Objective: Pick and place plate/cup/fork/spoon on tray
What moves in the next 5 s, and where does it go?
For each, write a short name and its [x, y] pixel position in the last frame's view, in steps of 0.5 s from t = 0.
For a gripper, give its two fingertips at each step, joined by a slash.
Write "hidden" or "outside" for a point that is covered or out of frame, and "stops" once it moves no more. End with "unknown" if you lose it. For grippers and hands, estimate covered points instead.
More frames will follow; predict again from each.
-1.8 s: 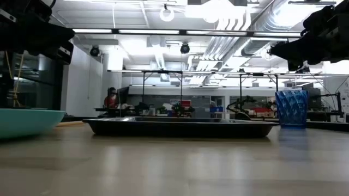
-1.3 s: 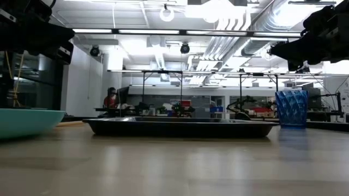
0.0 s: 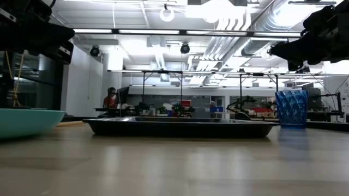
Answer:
robot's right gripper: [270, 52]/[270, 52] [270, 52]/[270, 52] [270, 52]/[270, 52] [270, 52]/[270, 52] [270, 52]/[270, 52] outside [270, 0]/[270, 2] [253, 42]/[261, 42] [278, 82]/[287, 80] [281, 99]/[290, 98] [281, 99]/[290, 98]

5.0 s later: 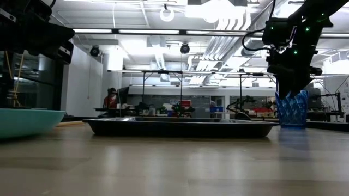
blue textured cup: [292, 109] [272, 88] [253, 68] [219, 85] [212, 103] [211, 106] stops
robot's right gripper: [281, 99]/[290, 98] [286, 98]/[286, 98] [251, 59]/[251, 59] [209, 75]/[209, 75] [205, 94]/[205, 94] [204, 95]/[204, 95] [202, 94]/[203, 94] [201, 94]/[206, 94] [208, 79]/[211, 81] [236, 62]/[239, 65] [242, 48]/[245, 54]

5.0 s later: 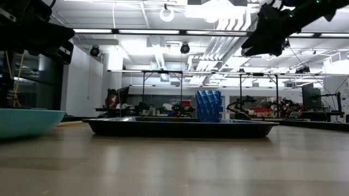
wooden-handled utensil: [82, 124] [82, 124] [82, 124] [82, 124] [82, 124] [82, 124] [82, 124] [82, 124] [93, 107] [128, 89] [159, 98]
robot's left gripper: [73, 34]/[73, 34] [73, 34]/[73, 33] [90, 17]/[89, 17] [89, 63]/[96, 61] [73, 101]/[84, 103] [77, 116]/[88, 119] [74, 122]/[85, 126] [79, 125]/[82, 126] [90, 110]/[92, 111] [129, 84]/[129, 83] [183, 102]/[183, 102]

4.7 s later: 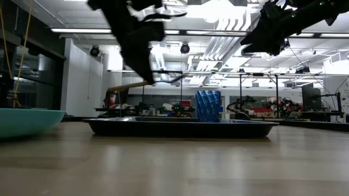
wooden-handled utensil: [146, 84] [167, 107] [179, 121] hidden hidden hidden hidden hidden hidden hidden hidden
robot's left gripper: [153, 84]/[154, 84] [177, 119]/[178, 120] [178, 122]/[178, 122] [177, 128]/[177, 129] [177, 129]/[177, 131] [175, 118]/[175, 121] [171, 92]/[173, 91] [156, 14]/[160, 4] [139, 13]/[142, 3] stops

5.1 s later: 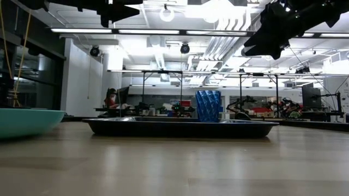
metal utensil: hidden hidden hidden hidden hidden [344, 143] [339, 98] [264, 77] [208, 96] [187, 112] hidden
robot's right gripper: [244, 46]/[245, 54] [284, 34]/[274, 51] outside outside outside outside outside [254, 64]/[254, 64] [208, 100]/[208, 100] [194, 115]/[194, 115] [191, 125]/[191, 125]

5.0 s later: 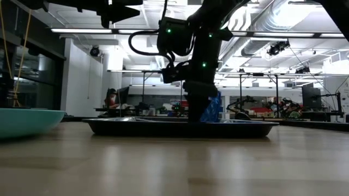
robot's left gripper: [140, 13]/[142, 3] [140, 13]/[142, 3] [140, 13]/[142, 3] [140, 13]/[142, 3] [140, 13]/[142, 3] [140, 13]/[142, 3] [139, 16]/[142, 7] [139, 13]/[142, 4] [140, 15]/[143, 6] [140, 15]/[143, 6] [126, 37]/[115, 27]
robot's right gripper: [191, 125]/[191, 125] [187, 125]/[187, 125] [187, 125]/[187, 125] [188, 127]/[187, 124] [191, 126]/[189, 122] [195, 125]/[192, 122] [204, 87]/[201, 87] [211, 20]/[211, 26] [214, 15]/[213, 22] stops

